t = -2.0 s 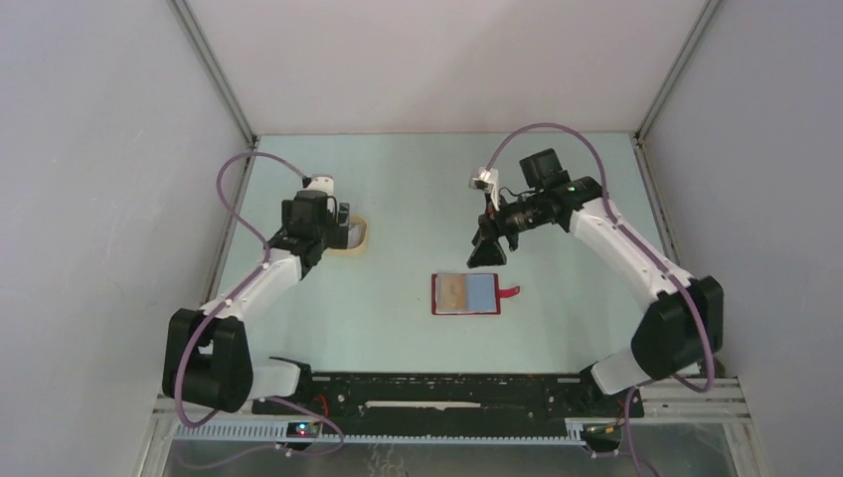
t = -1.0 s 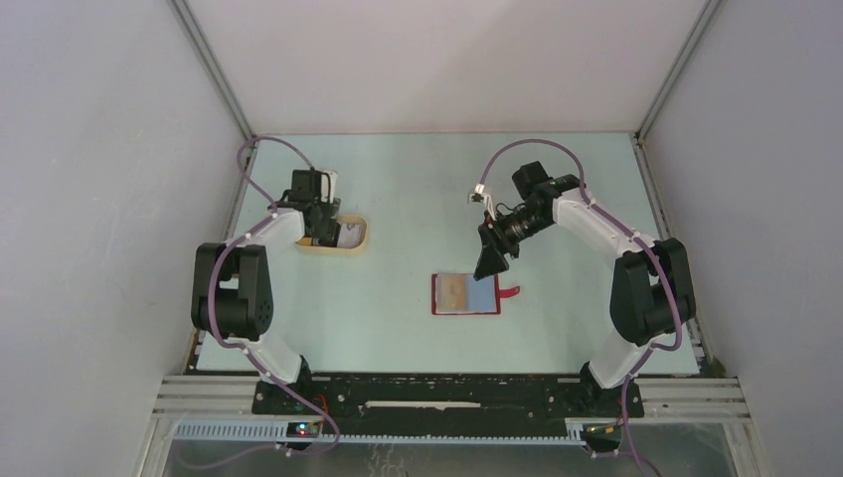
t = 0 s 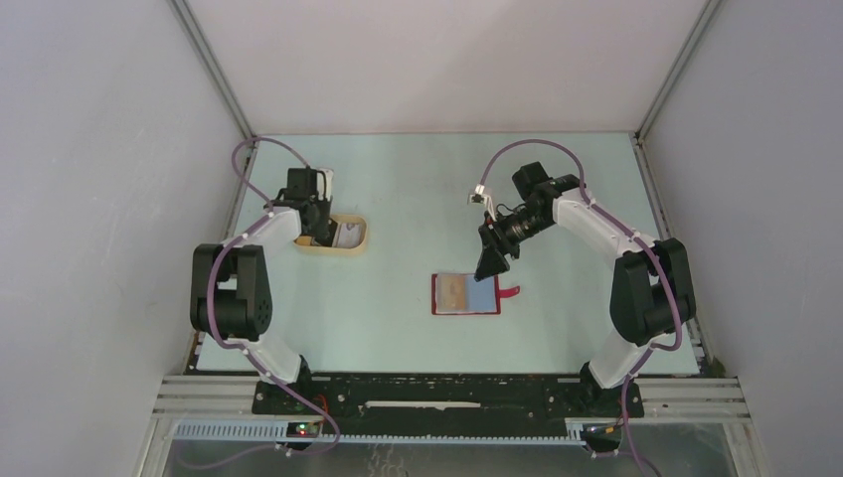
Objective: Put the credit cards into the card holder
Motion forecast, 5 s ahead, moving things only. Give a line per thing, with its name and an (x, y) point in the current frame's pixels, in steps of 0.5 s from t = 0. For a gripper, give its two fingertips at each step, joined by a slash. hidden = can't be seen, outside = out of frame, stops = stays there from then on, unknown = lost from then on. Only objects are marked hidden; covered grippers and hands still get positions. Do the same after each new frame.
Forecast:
black credit card: (327, 233) (328, 233) (332, 233) (341, 234) (350, 234) stops

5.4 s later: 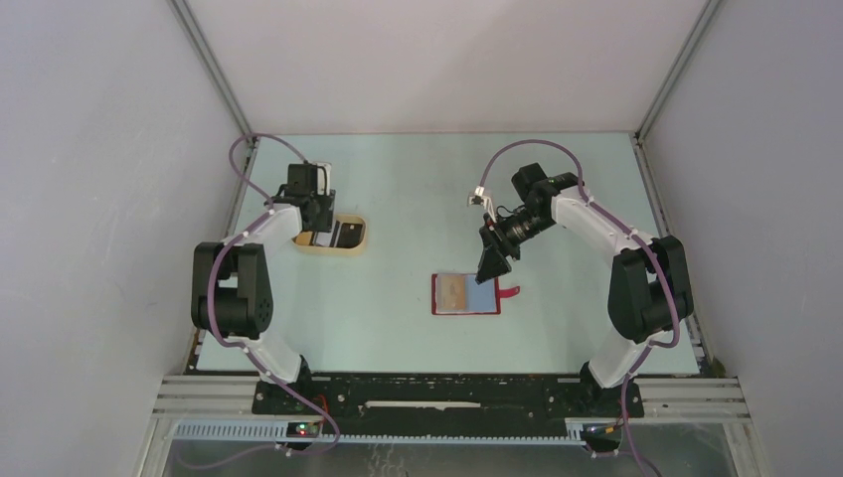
robot's left gripper: (310, 225)/(325, 226) (314, 230)/(324, 231) (312, 228)/(321, 229) (313, 228)/(319, 228) (309, 225)/(313, 225) (310, 225)/(320, 226) (320, 229)/(324, 229) (324, 228)/(327, 228) (334, 223)/(335, 223) stops

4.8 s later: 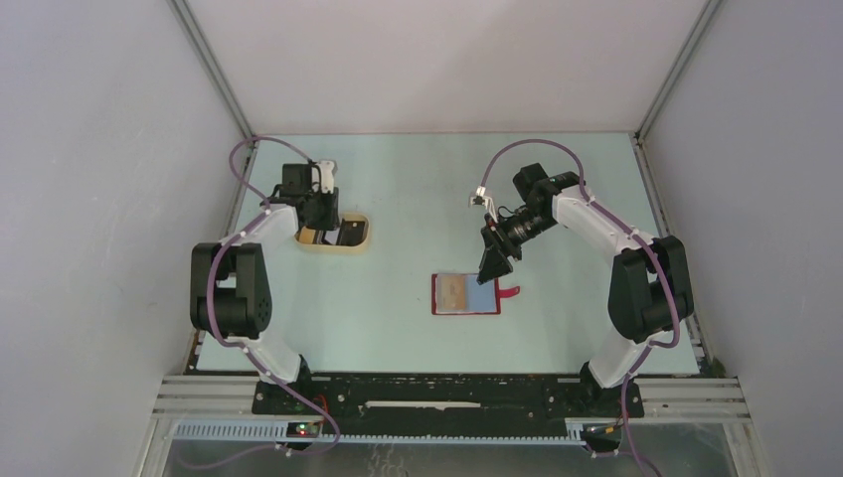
robot's left gripper: (332, 224)/(340, 225) (337, 227)/(337, 227) (341, 226)/(341, 226) (335, 225)/(335, 225) (331, 223)/(331, 223) (332, 225)/(332, 225) (334, 225)/(334, 225) (333, 216)/(333, 216) (317, 232)/(349, 234) (312, 233)/(343, 238) (310, 228)/(339, 233)

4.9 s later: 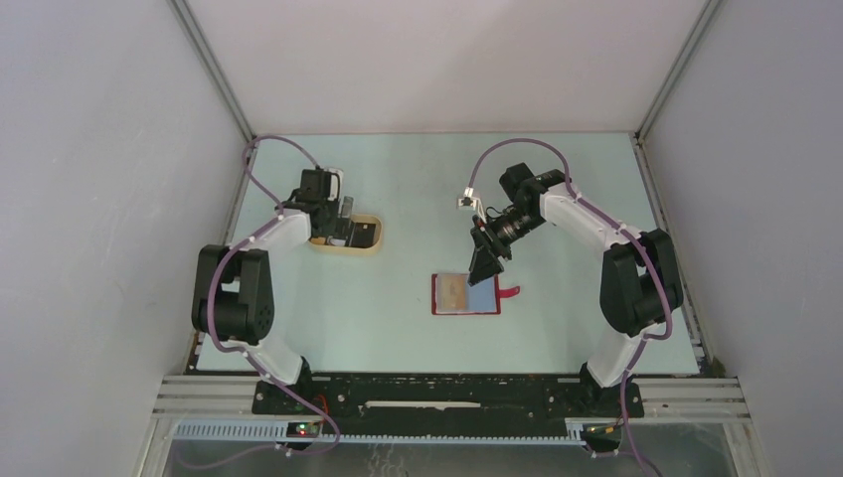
robot's left gripper: (309, 228)/(338, 233) (313, 233)/(343, 238) (311, 229)/(336, 233) (318, 227)/(331, 229) (317, 228)/(333, 230) (327, 231)/(334, 231) (328, 230)/(331, 230) (326, 228)/(333, 228) (325, 229)/(336, 230) (325, 227)/(338, 228) (321, 220)/(328, 221)

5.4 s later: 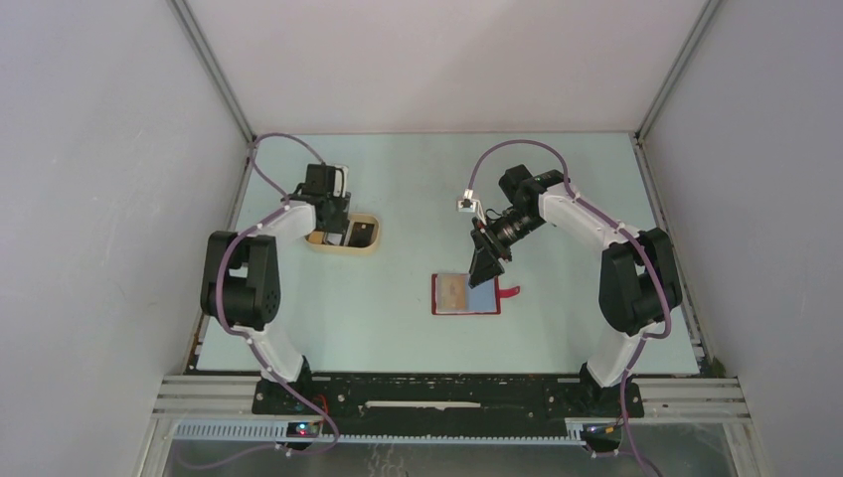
robot's left gripper: (324, 227)/(339, 229) (322, 223)/(328, 224) (324, 223)/(336, 225) (333, 228)/(338, 229) (345, 225)/(348, 225) (356, 234)/(365, 235) (349, 234)/(365, 236) (347, 230)/(360, 232) (350, 231)/(364, 233) (347, 228)/(357, 229) (342, 222)/(348, 223)

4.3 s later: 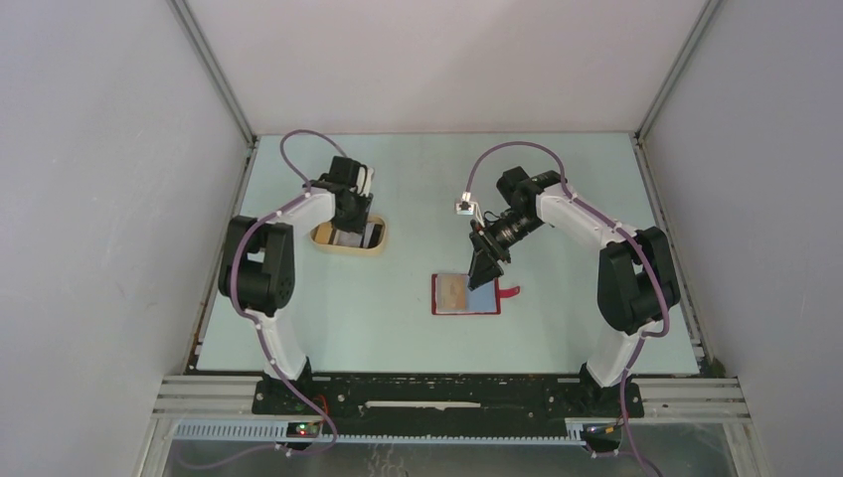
robot's left gripper: (351, 230)/(361, 232) (342, 223)/(351, 224) (334, 229)/(336, 229) (335, 226)/(338, 226) (339, 226)/(340, 226) (339, 224)/(340, 224) (339, 223)/(340, 223) (335, 224)/(335, 224) (340, 231)/(344, 230) (340, 229)/(341, 229) (337, 227)/(338, 227)

